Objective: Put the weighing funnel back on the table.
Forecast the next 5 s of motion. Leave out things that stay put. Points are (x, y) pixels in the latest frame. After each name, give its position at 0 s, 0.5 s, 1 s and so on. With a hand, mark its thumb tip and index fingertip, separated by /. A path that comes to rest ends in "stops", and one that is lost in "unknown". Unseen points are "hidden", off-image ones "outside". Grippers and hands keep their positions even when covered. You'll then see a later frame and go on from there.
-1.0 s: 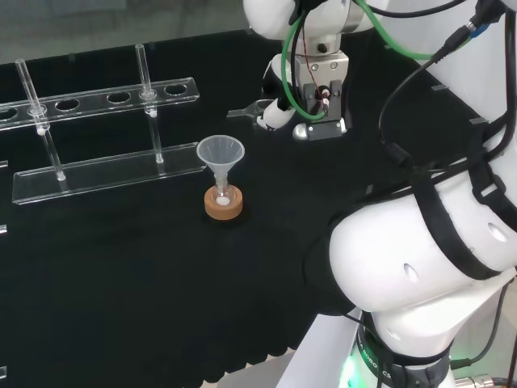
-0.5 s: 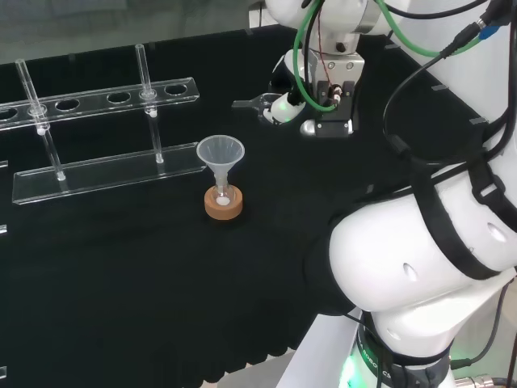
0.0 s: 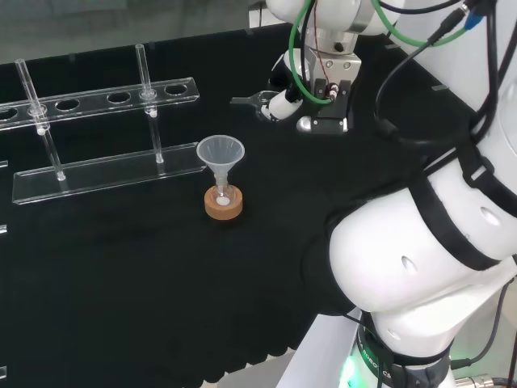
clear glass weighing funnel: (260, 103) (254, 92) (254, 90) (255, 96) (247, 112) (242, 124) (240, 131) (240, 136) (241, 140) (243, 142) (245, 144)
robot hand: (267, 112)/(271, 85) (259, 101)/(265, 76) (260, 98)/(265, 74) (260, 102)/(265, 79) (252, 117)/(255, 94) (246, 127)/(250, 104) (245, 134)/(248, 112) (245, 138)/(248, 116) (247, 142)/(249, 119) (248, 144)/(250, 121) (250, 145)/(252, 123)

